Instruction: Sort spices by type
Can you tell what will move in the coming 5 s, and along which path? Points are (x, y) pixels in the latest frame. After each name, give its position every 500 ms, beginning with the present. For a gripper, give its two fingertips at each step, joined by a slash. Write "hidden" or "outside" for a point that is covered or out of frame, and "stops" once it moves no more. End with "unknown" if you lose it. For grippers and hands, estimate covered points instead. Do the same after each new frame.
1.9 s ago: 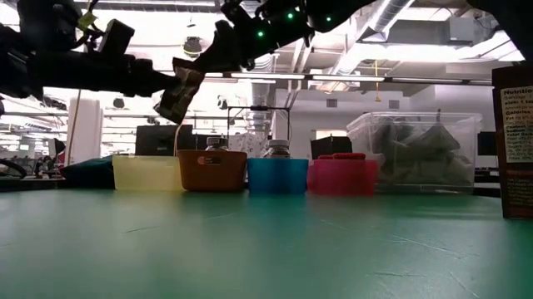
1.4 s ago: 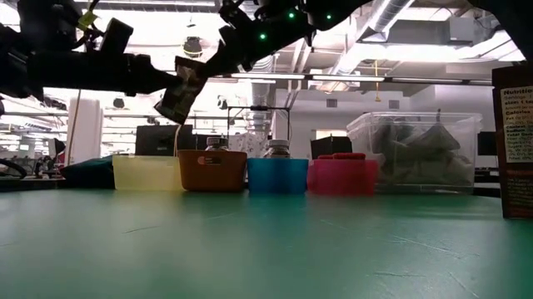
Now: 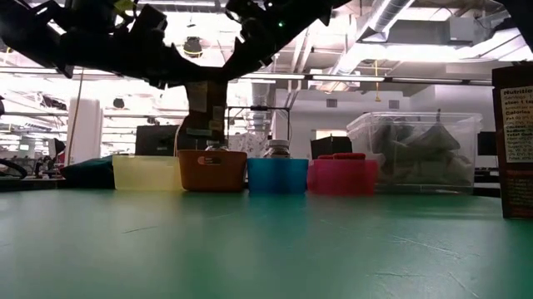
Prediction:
brown spice pouch: (204, 114) (199, 112) (187, 109) (175, 127) (162, 144) (158, 158) (159, 163) stops
robot's left gripper: (211, 77)/(212, 76) (211, 78)/(211, 78) (195, 82)/(195, 82) (162, 93)/(162, 93) (161, 129)/(161, 129) (162, 140)/(162, 140) (159, 145)/(166, 146) (165, 116)/(178, 119) (188, 86)/(194, 84) (182, 64)/(186, 60) (181, 63)/(186, 59)
robot's right gripper: (217, 79)/(217, 79) (227, 75)/(228, 76) (282, 33)/(281, 44) (281, 50)/(277, 57) (289, 47)/(286, 55) (300, 43)/(295, 52) (300, 44)/(295, 53) (320, 59)/(312, 68) (404, 25)/(382, 46) outside/(483, 35) outside/(531, 73)

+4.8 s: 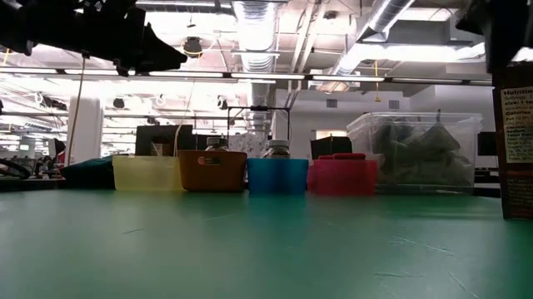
brown spice pouch: (521, 141) (511, 133) (500, 125) (414, 113) (309, 100) (302, 95) (291, 85) (249, 86) (204, 91) (180, 104) (172, 140)
robot's left gripper: (181, 64)/(186, 59) (181, 64)/(186, 59) (189, 52)/(186, 44) (213, 68)/(213, 59) (276, 60)/(281, 52) (302, 69)/(309, 64) (306, 60)/(309, 57) (302, 60)/(302, 60) (225, 66)/(225, 66) (191, 81)/(191, 81) (182, 117)/(182, 117)
robot's right gripper: outside/(494, 66) outside outside (406, 104)/(406, 104) (333, 101)/(333, 101) (333, 102)/(333, 102) (315, 89)/(315, 89) (315, 88)/(311, 90) (337, 73)/(335, 75) (325, 80)/(326, 82) (326, 80)/(326, 82)

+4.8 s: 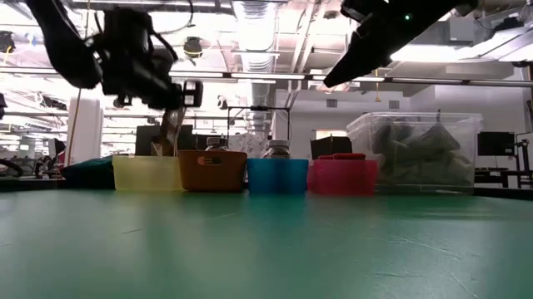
brown spice pouch: (172, 129) (171, 158) (170, 163) stops
brown spice pouch: hidden hidden hidden hidden hidden hidden hidden hidden hidden (360, 105) (345, 98)
robot's left gripper: (182, 101)/(182, 101) (181, 131)/(181, 131) (178, 145)/(179, 145) (180, 137)/(189, 138) (192, 106)/(201, 108) (207, 91)/(213, 88) (208, 75)/(213, 72) (210, 73)/(214, 69) (214, 71)/(216, 65) (244, 70)/(245, 64) (310, 60)/(318, 51)
robot's right gripper: (325, 82)/(326, 84) (326, 78)/(325, 80) (326, 78)/(325, 80) (330, 80)/(330, 82) (372, 58)/(367, 66) (504, 53)/(486, 76) outside outside outside (386, 105)/(385, 105) (356, 102)/(356, 103)

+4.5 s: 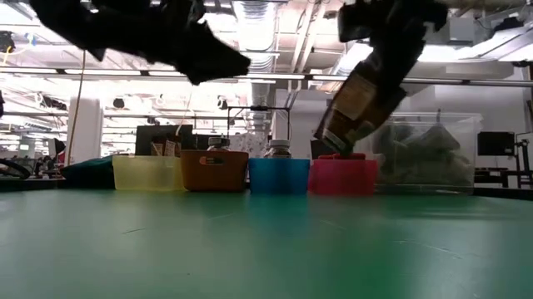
brown spice pouch: (360, 105) (345, 98) (329, 92) (314, 86) (284, 90) (221, 88) (158, 100) (166, 125) (168, 134) (166, 136) (165, 141)
robot's left gripper: (244, 70)/(245, 64) (310, 60)/(318, 51) (329, 59)/(337, 48) (330, 59)/(334, 54) (326, 59)/(326, 59) (227, 52)/(227, 52) (169, 74)/(169, 74) (174, 99)/(174, 99) (179, 107)/(179, 107) (178, 111)/(178, 111) (176, 133)/(176, 133)
robot's right gripper: (386, 105)/(385, 105) (356, 102)/(356, 103) (349, 93)/(348, 93) (336, 85)/(336, 85) (339, 79)/(331, 83) (350, 21)/(343, 31) (337, 27)/(334, 35) (338, 26)/(334, 35) (340, 21)/(335, 31) (339, 18)/(334, 29) (340, 10)/(334, 23)

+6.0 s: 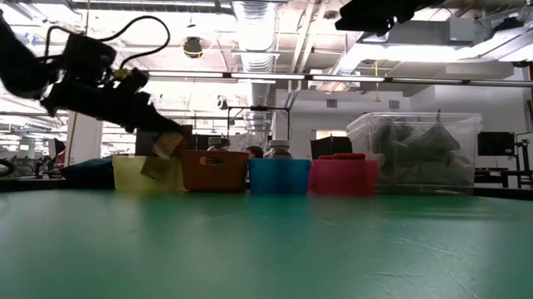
brown spice pouch: (165, 153) (162, 156) (158, 159) (155, 161) stops
robot's left gripper: (180, 129)/(180, 128) (174, 117)/(174, 117) (166, 143)/(167, 143) (169, 138)/(172, 139) (166, 126)/(170, 127) (170, 104)/(173, 104) (172, 89)/(173, 87) (161, 77)/(157, 73) (149, 92)/(143, 90) (132, 100)/(121, 97) (131, 100)/(121, 96)
robot's right gripper: (341, 11)/(335, 24) (328, 18)/(324, 29) (323, 19)/(319, 29) (324, 20)/(320, 31) (325, 22)/(320, 32) (341, 33)/(337, 43) (375, 60)/(371, 71) (403, 68)/(398, 78) (410, 82)/(405, 93) stops

